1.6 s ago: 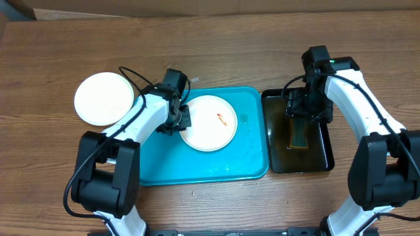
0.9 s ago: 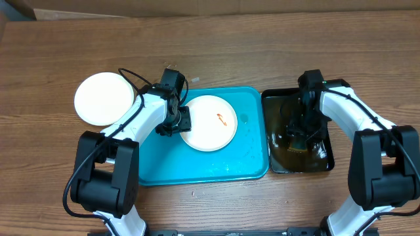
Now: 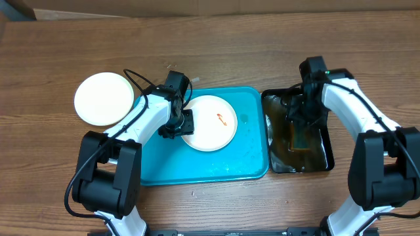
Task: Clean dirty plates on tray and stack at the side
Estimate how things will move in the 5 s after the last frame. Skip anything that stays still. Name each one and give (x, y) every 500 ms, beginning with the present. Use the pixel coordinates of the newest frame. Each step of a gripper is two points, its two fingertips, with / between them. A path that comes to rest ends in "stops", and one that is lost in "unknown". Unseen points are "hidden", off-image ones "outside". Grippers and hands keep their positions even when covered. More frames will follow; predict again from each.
green and yellow sponge: (300, 136) (300, 135) (299, 131) (298, 119) (296, 117) (296, 116) (289, 111) (271, 101) (254, 110) (237, 118) (237, 118)
robot's left gripper: (175, 133)/(188, 131) (176, 133)/(188, 131) (176, 132)/(189, 130) (183, 129)/(184, 129) (179, 128)/(188, 127) (184, 126)/(185, 126) stops
robot's right gripper: (291, 121)/(308, 126) (293, 137)/(307, 140) (300, 130)/(300, 130) (299, 117)/(299, 117) (295, 116)/(295, 116) (295, 113)/(295, 113) (300, 107)/(300, 107) (248, 98)/(248, 98) (234, 109)/(234, 109) (233, 115)/(238, 113) (234, 117)/(235, 117)

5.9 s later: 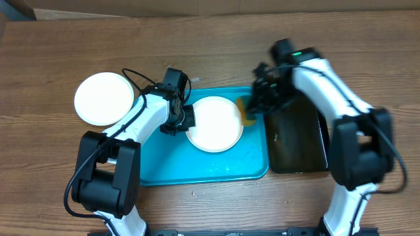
white plate with sauce smear: (215, 125) (215, 125) (215, 125) (215, 125) (215, 125) (215, 125) (215, 125) (216, 124) (216, 121) (217, 112) (240, 95)
green and yellow sponge: (246, 110) (288, 107) (299, 117) (300, 121) stops
robot's left gripper: (185, 127)/(186, 127) (185, 127)/(186, 127) (184, 126)/(188, 126) (183, 126)/(189, 125) (183, 127)/(189, 126) (183, 126)/(189, 125) (181, 127)/(191, 125) (183, 125)/(193, 124) (185, 131)/(185, 131) (184, 107)/(184, 107) (206, 84)/(206, 84)
robot's right gripper: (247, 112)/(247, 112) (294, 106)/(294, 106) (298, 118)/(303, 119) (292, 115)/(313, 120) (292, 113)/(313, 118) (294, 121)/(314, 126) (297, 120)/(312, 124) (330, 90)/(357, 107) stops

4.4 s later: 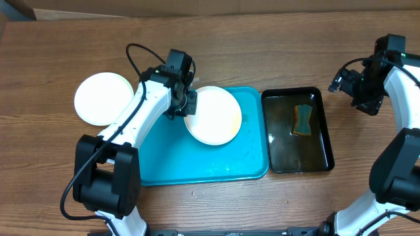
white plate with sauce smear: (213, 115) (236, 99) (267, 93) (295, 93) (290, 90) (252, 87) (141, 69) (78, 85) (91, 98) (102, 98) (104, 98)
robot's left gripper: (184, 110)/(184, 110) (197, 87)/(198, 87) (239, 82)/(239, 82) (278, 85)/(278, 86) (269, 80)/(270, 80) (224, 76)/(224, 76) (104, 82)/(104, 82) (58, 107)/(58, 107) (71, 114)/(72, 114) (79, 117)/(98, 99) (103, 107)/(128, 91)

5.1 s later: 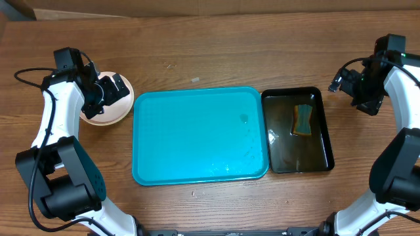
robot's left gripper: (103, 107)/(128, 91) (103, 107)/(128, 91) (103, 107)/(128, 91) (103, 107)/(128, 91) (103, 107)/(128, 91) (103, 107)/(128, 91) (103, 107)/(128, 91) (103, 107)/(128, 91) (103, 107)/(128, 91) (103, 107)/(128, 91) (97, 100)/(122, 83)
robot's right gripper: (330, 90)/(357, 107) (330, 90)/(357, 107) (347, 70)/(378, 88) (392, 85)/outside (343, 119)/(382, 116) (322, 126)/(355, 123) (313, 130)/(345, 129) (306, 134)/(340, 130) stops

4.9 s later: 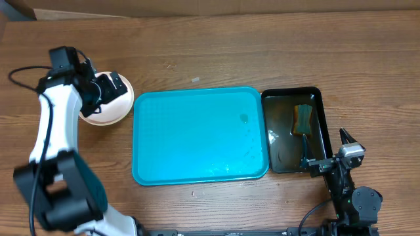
robot's left gripper: (101, 105)/(126, 88) (63, 82)/(99, 65) (85, 133)/(120, 119) (101, 122)/(139, 122) (109, 130)/(144, 130) (117, 140)/(149, 136) stops

